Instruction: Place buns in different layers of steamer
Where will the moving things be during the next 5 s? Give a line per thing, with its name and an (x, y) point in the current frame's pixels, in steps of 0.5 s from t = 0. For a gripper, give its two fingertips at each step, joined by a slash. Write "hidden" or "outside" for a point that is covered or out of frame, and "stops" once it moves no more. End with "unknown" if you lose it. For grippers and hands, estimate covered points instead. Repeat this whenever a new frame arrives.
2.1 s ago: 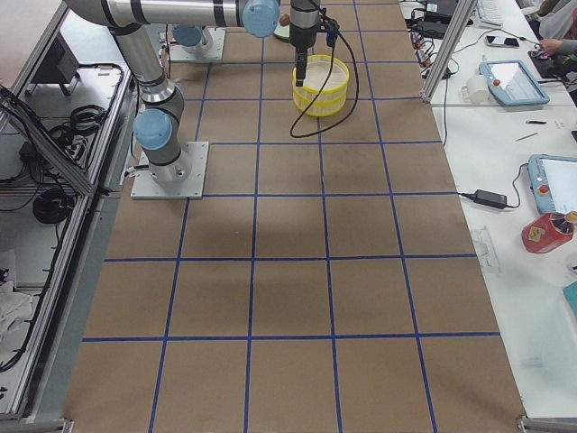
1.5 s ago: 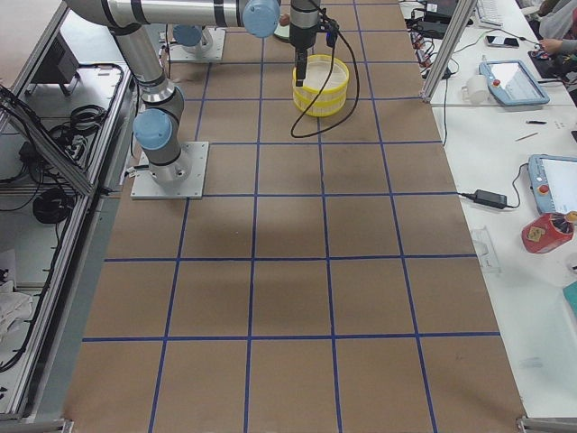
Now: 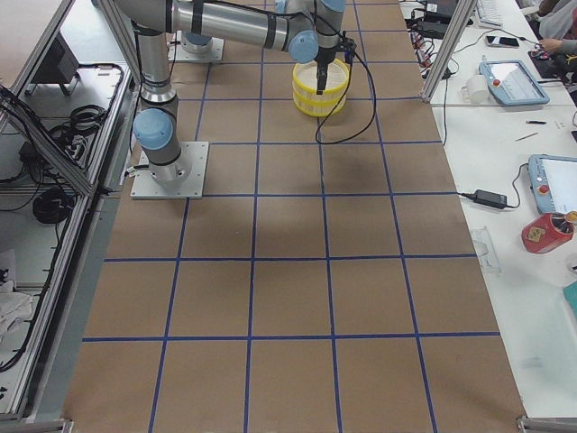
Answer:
yellow upper steamer layer: (321, 78) (321, 78) (321, 78) (321, 78) (322, 78) (324, 78) (320, 77) (314, 76) (308, 78) (308, 84) (308, 88)
robot's left gripper: outside/(301, 10) (295, 10)/(299, 21) (294, 18)/(299, 30) (293, 23)/(297, 34) (295, 21)/(299, 32) (294, 23)/(297, 32) (296, 24)/(296, 26) (301, 10)/(302, 11) (309, 8)/(309, 9) (315, 18)/(315, 19) (321, 33)/(321, 34)
robot's right gripper: (319, 77)/(319, 94) (322, 83)/(321, 100) (323, 87)/(321, 102) (322, 89)/(320, 98) (321, 92)/(320, 96) (320, 93)/(319, 95) (319, 89)/(318, 90) (312, 81)/(311, 83) (307, 91)/(306, 92) (308, 102)/(308, 103) (307, 104)/(307, 106)

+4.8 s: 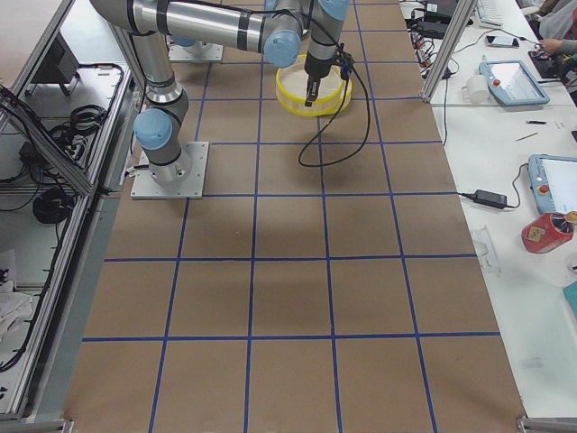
yellow upper steamer layer: (308, 88) (308, 88) (307, 89) (307, 89) (307, 89) (315, 84) (323, 78) (329, 70) (328, 73) stops
robot's left gripper: (318, 25)/(318, 26) (324, 41)/(324, 42) (329, 65)/(330, 66) (326, 72)/(329, 75) (325, 64)/(333, 71) (322, 43)/(330, 53) (314, 10)/(321, 21) outside/(312, 5) outside/(302, 6) (292, 5)/(299, 16) (289, 12)/(294, 23)
robot's right gripper: (308, 104)/(308, 106) (306, 104)/(306, 106) (306, 105)/(306, 106) (305, 106)/(305, 108) (305, 106)/(305, 107) (308, 104)/(307, 106) (319, 94)/(318, 96) (321, 84)/(321, 85) (320, 83)/(319, 85) (319, 87)/(319, 88) (320, 89)/(320, 90)

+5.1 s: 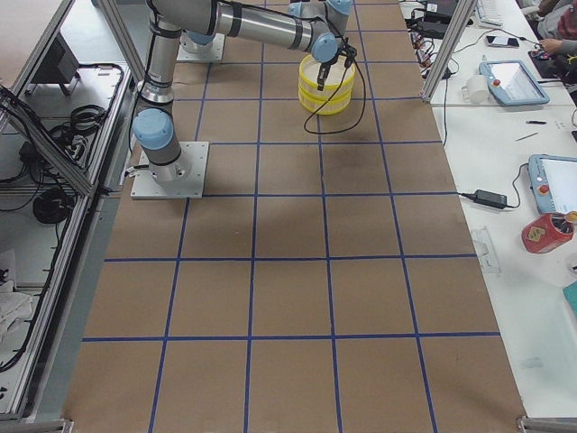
robot's left gripper: (288, 12)/(293, 24) (286, 13)/(291, 25) (285, 14)/(287, 21) (286, 15)/(287, 17) (291, 8)/(292, 9) outside/(302, 0) (312, 9)/(312, 10) (320, 22)/(321, 22) (332, 44)/(332, 45) (333, 58)/(335, 59) (328, 52)/(336, 55)
robot's right gripper: (320, 89)/(320, 90) (320, 89)/(320, 90) (321, 88)/(320, 91) (324, 83)/(322, 89) (334, 70)/(329, 83) (328, 67)/(322, 84) (316, 65)/(310, 82) stops

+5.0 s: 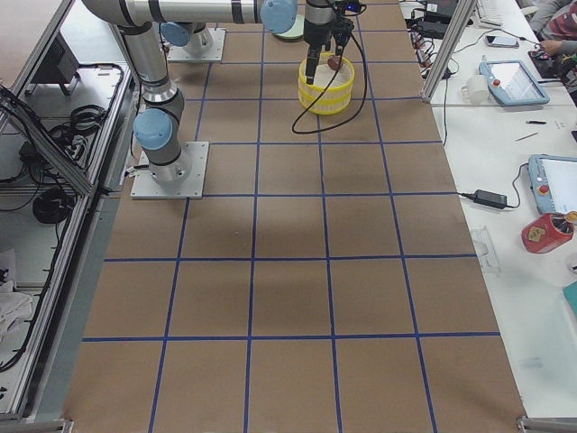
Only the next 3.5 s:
robot's left gripper: (328, 52)/(336, 55) (318, 28)/(327, 35) (310, 3)/(316, 14) outside outside stops

